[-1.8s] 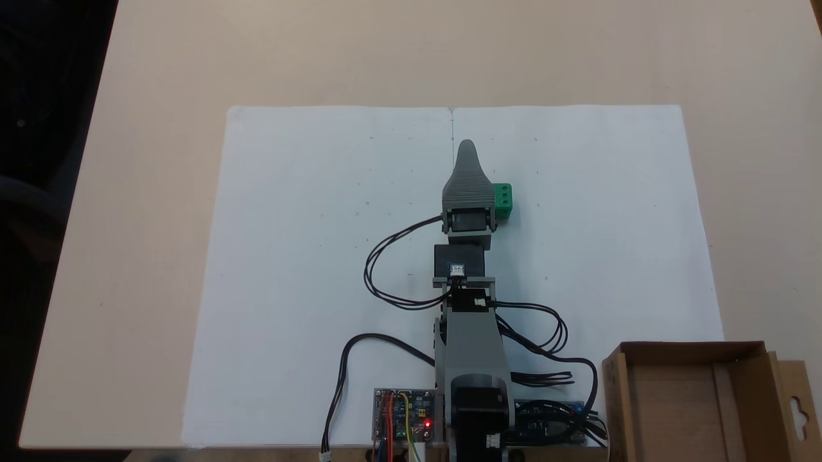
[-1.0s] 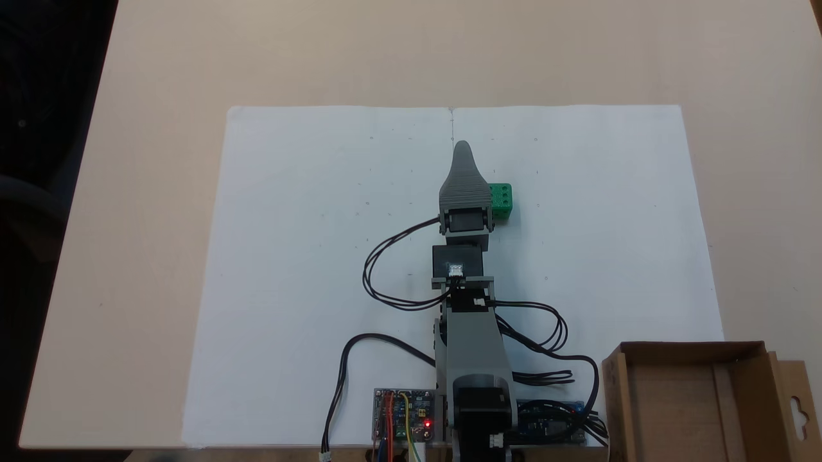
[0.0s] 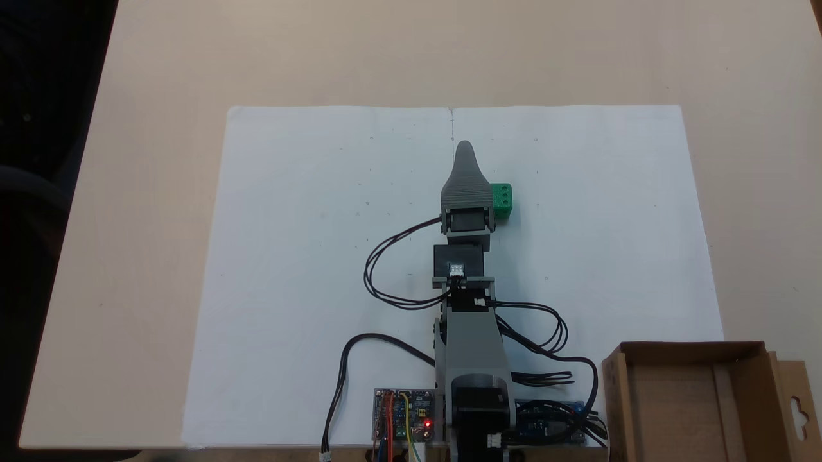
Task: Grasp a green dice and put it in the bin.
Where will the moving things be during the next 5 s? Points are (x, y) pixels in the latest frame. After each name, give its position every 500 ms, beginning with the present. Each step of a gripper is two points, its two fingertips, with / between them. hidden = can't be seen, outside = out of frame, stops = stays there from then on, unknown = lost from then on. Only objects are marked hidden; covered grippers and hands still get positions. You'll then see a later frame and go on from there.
gripper: (465, 143)/(464, 160) (497, 95)/(494, 125) (479, 121)/(480, 163) (477, 145)/(483, 187) (486, 150)/(491, 189) (488, 152)/(491, 191) (495, 154)/(493, 192) (495, 163)/(494, 199) (493, 170)/(492, 205) (496, 165)/(494, 200) (497, 172)/(496, 201)

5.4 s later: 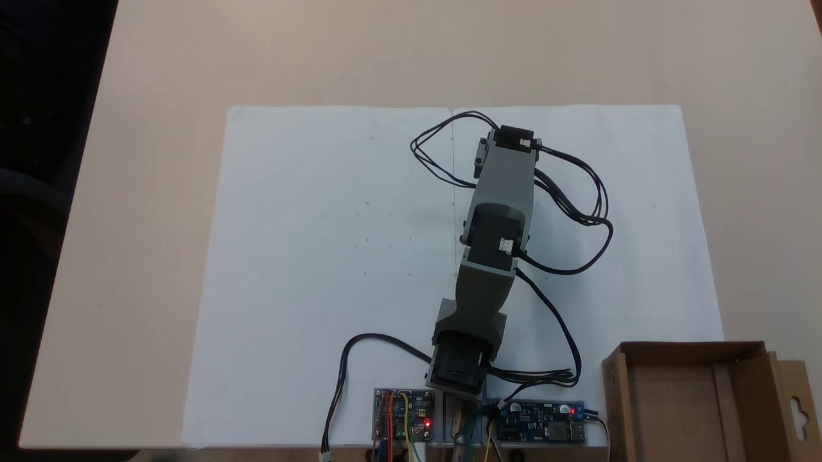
gripper: (498, 178)/(497, 200) (515, 153)/(511, 174) (730, 146)/(703, 159) (794, 312)/(760, 310) (763, 391)/(730, 386) (782, 395)/(724, 388) outside/(804, 290) (731, 41)/(689, 82) (509, 33)/(494, 80) (479, 83)/(471, 122) (470, 135)/(468, 166)

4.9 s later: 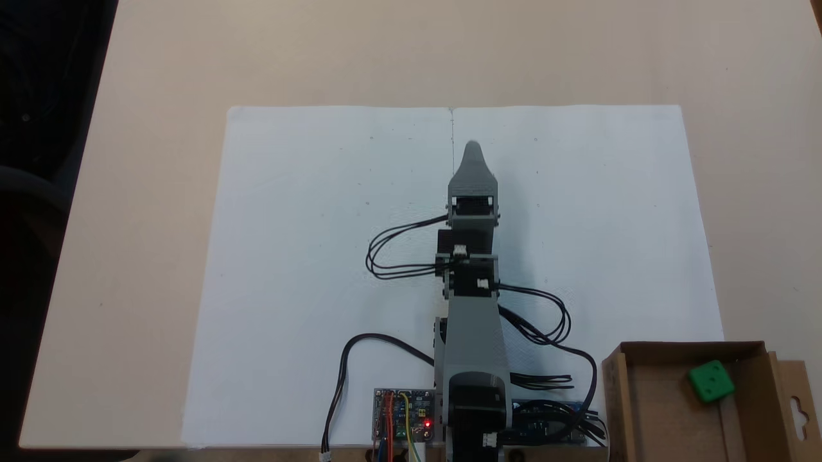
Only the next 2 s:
gripper: (471, 128)/(468, 160) (471, 148)/(468, 173) stops

